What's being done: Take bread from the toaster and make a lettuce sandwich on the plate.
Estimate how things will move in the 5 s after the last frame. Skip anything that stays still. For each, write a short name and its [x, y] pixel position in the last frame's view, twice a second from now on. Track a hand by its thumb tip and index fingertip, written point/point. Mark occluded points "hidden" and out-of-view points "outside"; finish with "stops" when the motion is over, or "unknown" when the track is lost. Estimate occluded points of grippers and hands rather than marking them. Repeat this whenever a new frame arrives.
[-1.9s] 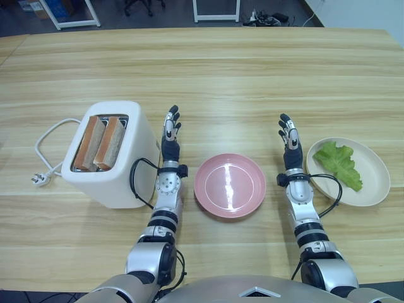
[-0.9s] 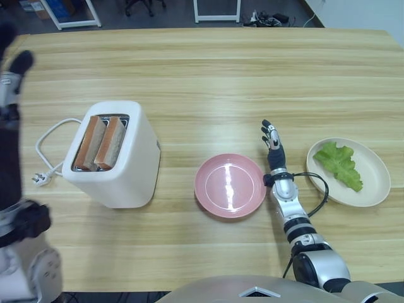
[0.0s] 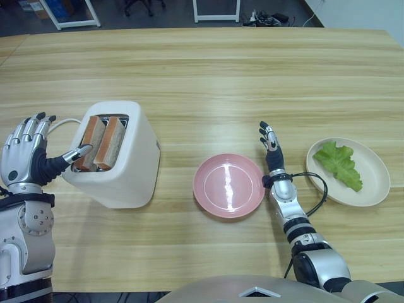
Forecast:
white bread slice: [93, 146] [93, 146] [93, 146] [93, 146] [93, 144] [59, 109] [134, 129] [198, 153] [217, 167] [228, 177] [233, 184]
pink plate: [229, 186] [229, 186] [230, 186] [230, 184] [230, 183] [229, 181] [230, 180] [236, 183] [237, 183] [237, 184] [237, 186]
left robot hand: [92, 147]/[55, 117] [73, 149]/[64, 134] [87, 159]/[75, 144] [90, 162]/[80, 147] [87, 159]/[79, 146] [30, 104]/[27, 93] [92, 88]/[97, 71] [180, 119]/[187, 109] [208, 140]/[213, 133] [210, 144]/[217, 132] [195, 137]/[208, 115]
right robot hand: [271, 134]/[261, 122] [270, 135]/[261, 123] [270, 136]/[260, 125] [270, 137]/[260, 126] [270, 138]/[259, 127] [268, 139]/[259, 128] [270, 138]/[260, 128] [285, 136]/[276, 124] [292, 133]/[283, 118] [304, 128]/[297, 103] [319, 123]/[316, 80]

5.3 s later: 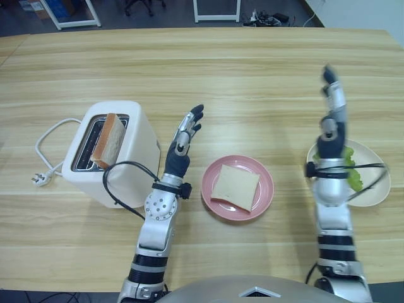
green lettuce leaf: [338, 164] [339, 164] [345, 161] [344, 155] [286, 155] [247, 160] [238, 173] [235, 178] stops
cream plate: [348, 172] [348, 172] [350, 171] [358, 168] stops
left robot hand: [186, 133]/[203, 105] [176, 144]/[194, 123] [177, 143]/[195, 125] [178, 144]/[196, 127] [181, 144]/[197, 129] [184, 145]/[199, 131] [186, 146]/[201, 133] [139, 136]/[159, 93] [58, 117]/[90, 23] [79, 135]/[81, 69] [116, 157]/[89, 133]
right robot hand: [328, 120]/[327, 67] [341, 147]/[369, 118] [338, 168]/[355, 150] [341, 159]/[342, 148] [284, 160]/[284, 148] [247, 168]/[245, 155] [240, 186]/[237, 170] [262, 171]/[253, 151] [304, 133]/[284, 109] [311, 127]/[289, 104] [310, 129]/[288, 109]

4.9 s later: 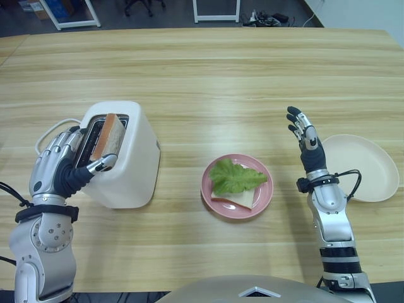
white bread slice: [235, 186] [235, 186] [235, 186] [235, 186] [235, 186] [235, 186] [236, 188] [235, 192] [229, 192] [224, 188] [231, 186]
white bread slice: [110, 145] [103, 137] [93, 105] [178, 108] [238, 147] [238, 162] [237, 171] [235, 176] [229, 177] [223, 176] [230, 174]
green lettuce leaf: [235, 177] [235, 177] [235, 177] [235, 177] [235, 177] [236, 178] [236, 180] [236, 183] [230, 184] [225, 180] [232, 178]
pink plate: [237, 186] [237, 186] [237, 186] [237, 186] [237, 186] [237, 186] [238, 188] [237, 192] [231, 193] [226, 189] [232, 186]
left robot hand: [116, 157]/[86, 129] [104, 148]/[85, 135] [77, 103]/[56, 95] [152, 95]/[132, 88] [227, 126]/[218, 118] [233, 143]/[226, 136] [235, 153]/[228, 145] [234, 159]/[228, 149] [228, 161]/[224, 150] [227, 152]/[217, 135] [219, 150]/[206, 127]
right robot hand: [311, 129]/[288, 108] [310, 131]/[288, 111] [307, 133]/[286, 114] [309, 133]/[290, 117] [327, 128]/[311, 112] [312, 132]/[298, 117] [296, 139]/[287, 119] [266, 176]/[264, 140] [236, 221]/[233, 177] [228, 225]/[222, 183] [248, 214]/[243, 162]

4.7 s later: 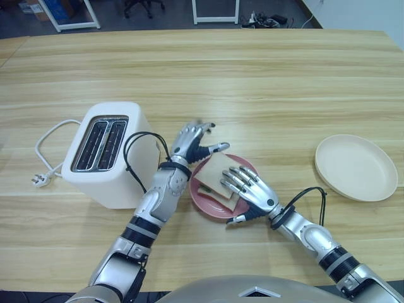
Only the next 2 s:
white bread slice: [223, 186] [236, 186] [241, 186] [241, 179] [242, 155]
white bread slice: [222, 175] [236, 173] [241, 172] [241, 167] [242, 145]
green lettuce leaf: [224, 178] [237, 178] [242, 179] [242, 173] [243, 150]
pink plate: [225, 186] [237, 186] [242, 186] [243, 180] [244, 156]
left robot hand: [229, 145]/[215, 125] [212, 153]/[201, 129] [202, 191]/[198, 172] [201, 228]/[205, 217] [215, 187]/[218, 176]
right robot hand: [227, 222]/[221, 181] [261, 208]/[257, 149] [278, 220]/[274, 176] [277, 234]/[272, 221] [252, 196]/[251, 187]

